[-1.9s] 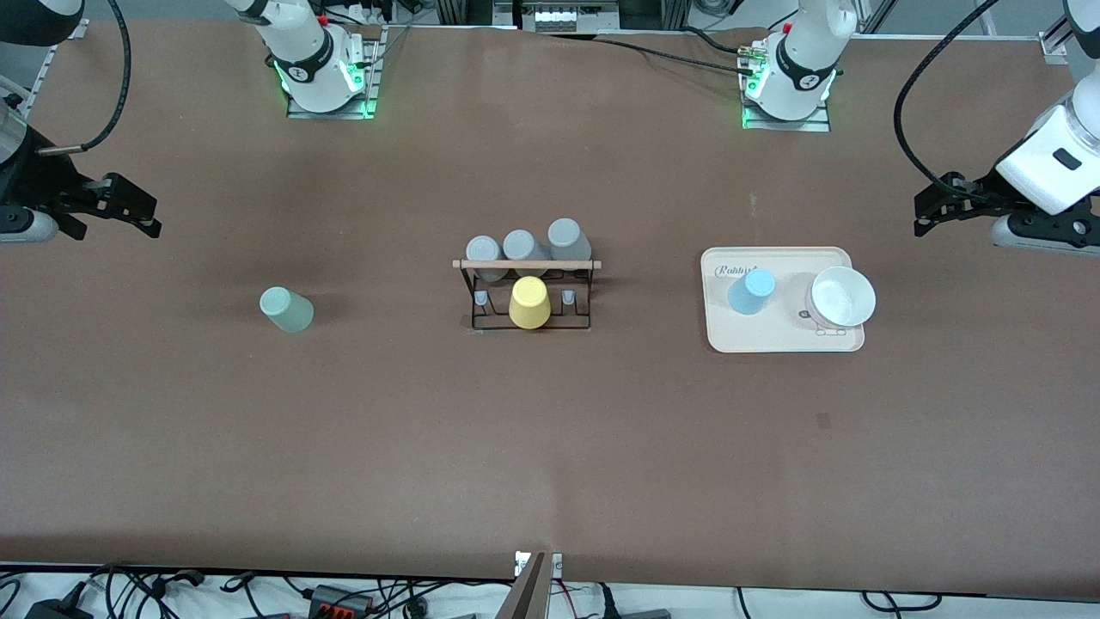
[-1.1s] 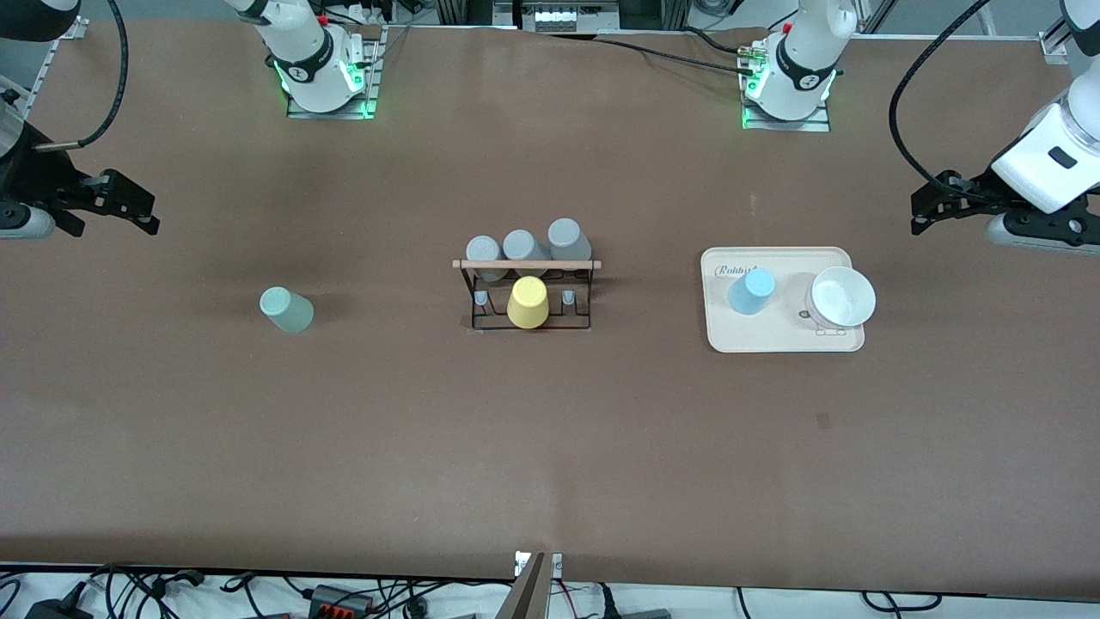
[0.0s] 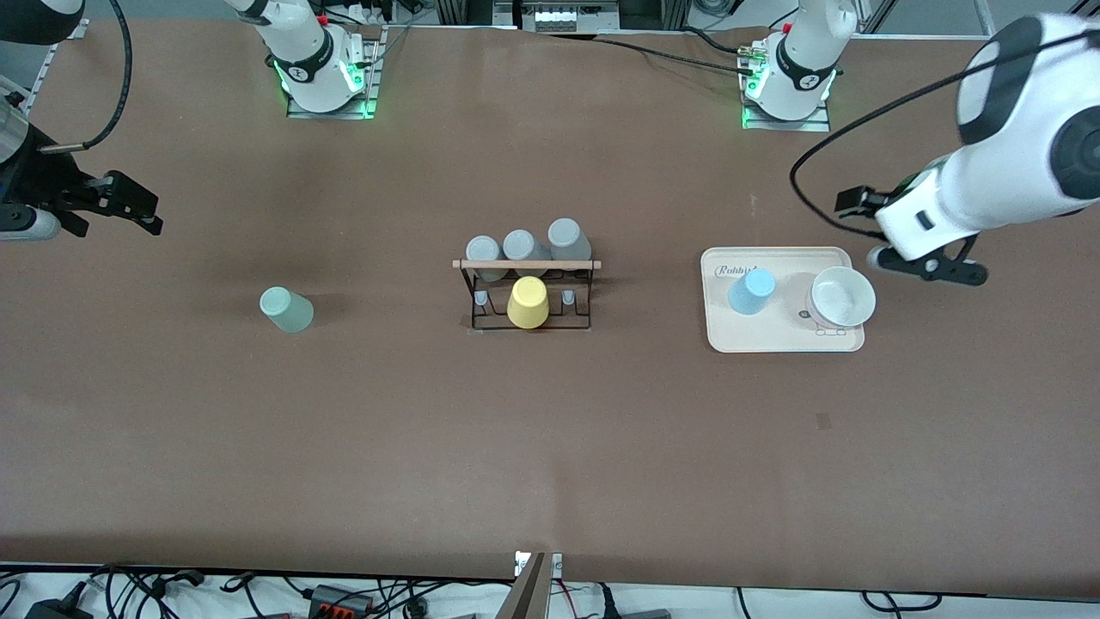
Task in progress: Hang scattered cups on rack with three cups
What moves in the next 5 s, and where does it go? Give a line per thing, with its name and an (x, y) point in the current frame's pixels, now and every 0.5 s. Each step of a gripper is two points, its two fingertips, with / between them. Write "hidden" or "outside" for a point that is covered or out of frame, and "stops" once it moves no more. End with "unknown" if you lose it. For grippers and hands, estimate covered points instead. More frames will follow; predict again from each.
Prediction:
light blue cup: (751, 291) (751, 291) (751, 291) (751, 291) (753, 294) (763, 302) (708, 303) hidden hidden hidden hidden
robot's left gripper: (846, 212)/(907, 224) (763, 277)/(814, 277) (751, 287)/(798, 287) (744, 287)/(790, 288) (737, 292)/(770, 293) (747, 300)/(781, 301) (698, 298)/(738, 301) (574, 296)/(613, 300) (555, 292)/(593, 296) (553, 292)/(591, 295) (545, 295)/(582, 299)
robot's right gripper: (88, 230)/(156, 229) (92, 232)/(159, 230) (97, 235)/(163, 233) (101, 237)/(167, 236) (106, 242)/(171, 240) (104, 242)/(170, 239) (105, 242)/(171, 239) (101, 242)/(168, 239) (99, 243)/(166, 240) (112, 254)/(178, 251) (106, 255)/(172, 253)

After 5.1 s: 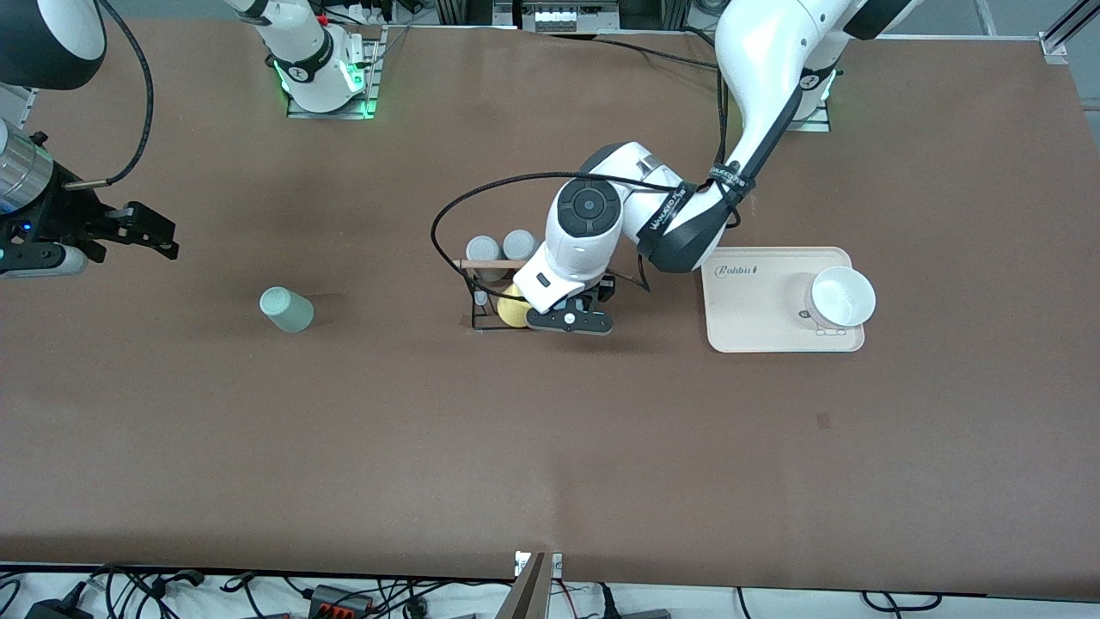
robot's left gripper: (546, 296)/(581, 300) (547, 299)/(583, 302) (544, 300)/(594, 304) (586, 303)/(641, 304) (740, 299)/(803, 309) (873, 256)/(943, 264) (886, 235)/(955, 243) (897, 245)/(967, 248) stops
robot's right gripper: (106, 255)/(172, 253) (107, 255)/(173, 252) (108, 252)/(174, 249) (131, 274)/(193, 271) (171, 294)/(231, 290) (190, 313)/(245, 310) (231, 311)/(280, 311) (252, 304)/(297, 306) (260, 305)/(299, 307) (265, 312)/(297, 313) (258, 321)/(297, 316)

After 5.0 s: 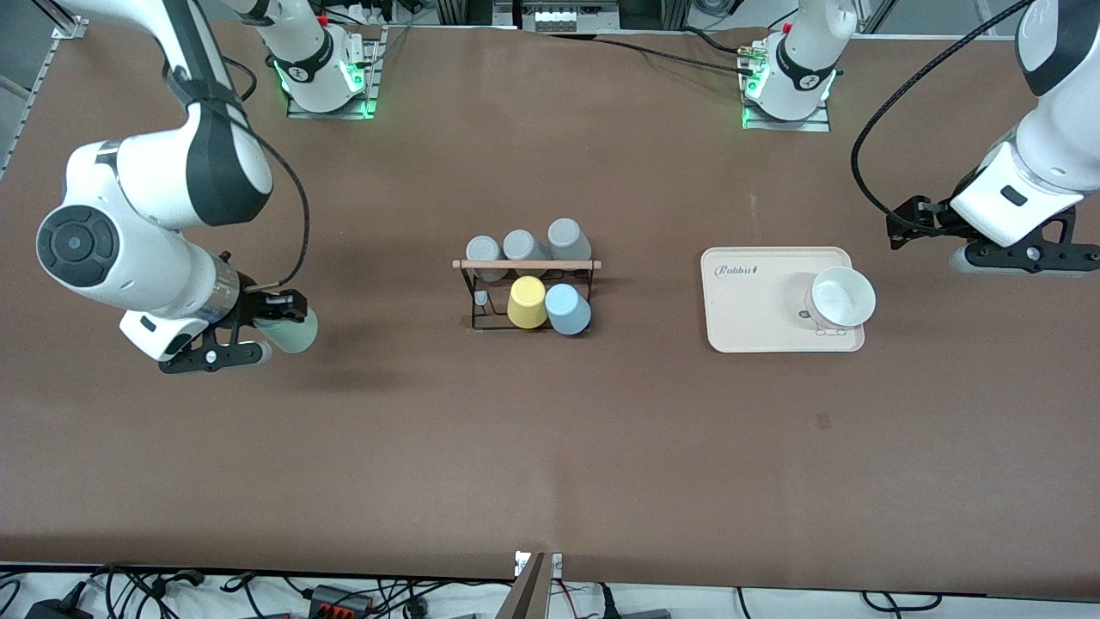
mint green cup: (287, 327) (385, 322) (452, 308) (467, 307) (481, 306) stops
robot's right gripper: (259, 321)/(298, 316) (357, 318)/(396, 308) (423, 298)/(462, 291) (453, 295)/(489, 289) (455, 295)/(492, 290) (459, 295)/(494, 290) (451, 296)/(499, 292) (419, 299)/(473, 298) (302, 320)/(360, 325) (145, 310)/(210, 312) (60, 292)/(131, 293)

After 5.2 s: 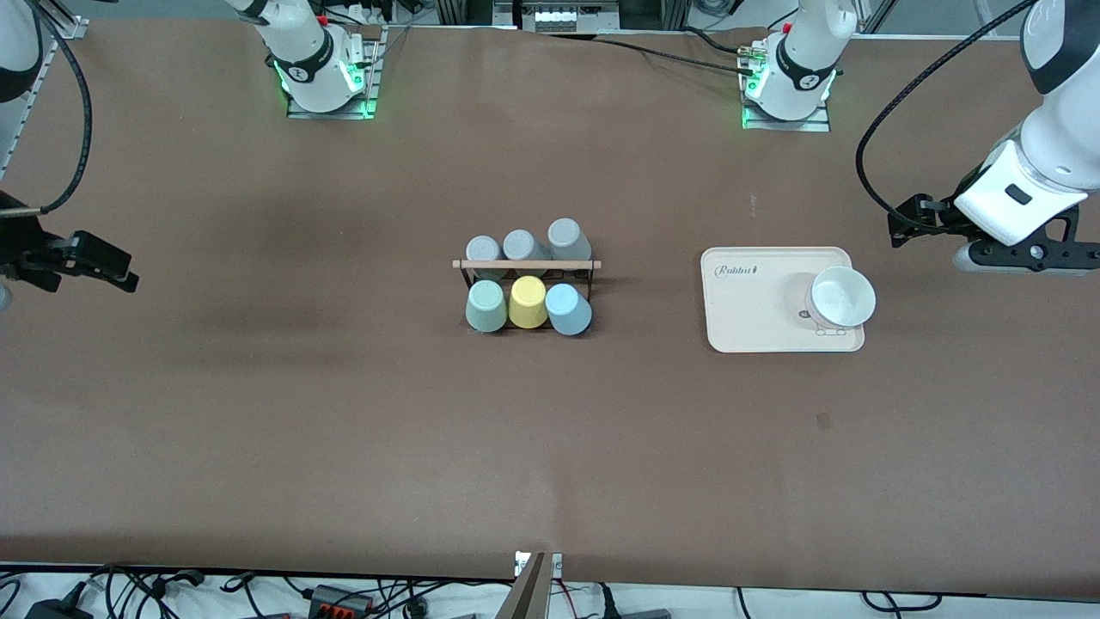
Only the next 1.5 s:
robot's right gripper: (61, 284)/(132, 285) (91, 245)/(157, 243) (91, 231)/(158, 229) (92, 230)/(158, 228)

